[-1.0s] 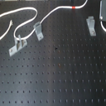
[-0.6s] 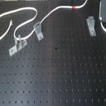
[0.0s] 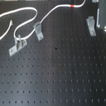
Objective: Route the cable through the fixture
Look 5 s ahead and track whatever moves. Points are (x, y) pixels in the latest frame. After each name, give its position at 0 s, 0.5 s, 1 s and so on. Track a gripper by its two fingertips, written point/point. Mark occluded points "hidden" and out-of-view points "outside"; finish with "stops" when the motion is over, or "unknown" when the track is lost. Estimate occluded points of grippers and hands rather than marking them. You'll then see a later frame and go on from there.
robot gripper: (94, 2)/(96, 1) (91, 6)/(93, 5) (88, 7)/(89, 6) (84, 9)/(86, 8) (85, 9)/(87, 8) (83, 11)/(85, 10) (81, 14)/(83, 13) (80, 16)/(82, 15) (81, 18)/(82, 17) (82, 21)/(83, 20) (82, 22)/(84, 21)

